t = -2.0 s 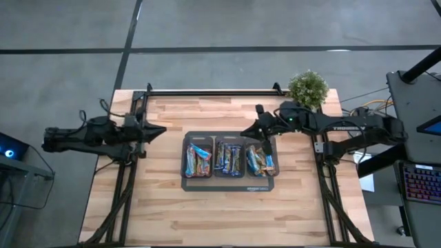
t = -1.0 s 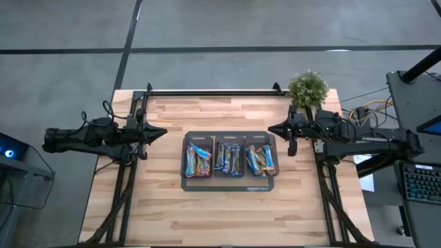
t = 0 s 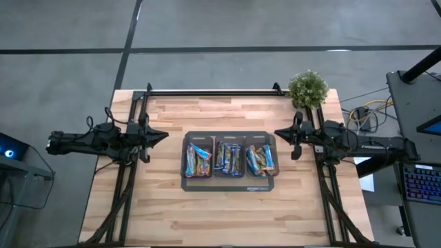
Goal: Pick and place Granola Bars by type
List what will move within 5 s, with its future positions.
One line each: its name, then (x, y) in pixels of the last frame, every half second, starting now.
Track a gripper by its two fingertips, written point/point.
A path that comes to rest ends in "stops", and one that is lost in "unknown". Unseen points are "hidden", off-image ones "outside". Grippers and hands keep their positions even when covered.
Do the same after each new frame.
robot's left gripper: (173, 136)/(173, 136) (172, 137)/(172, 137) (171, 137)/(171, 137) (171, 139)/(171, 139) (170, 140)/(170, 140) (171, 140)/(171, 140) (173, 143)/(173, 143) (175, 146)/(175, 146) stops
robot's right gripper: (274, 131)/(274, 131) (277, 133)/(277, 133) (282, 133)/(282, 133) (283, 133)/(283, 133) (282, 134)/(282, 134) (280, 137)/(280, 137) (278, 140)/(278, 140) stops

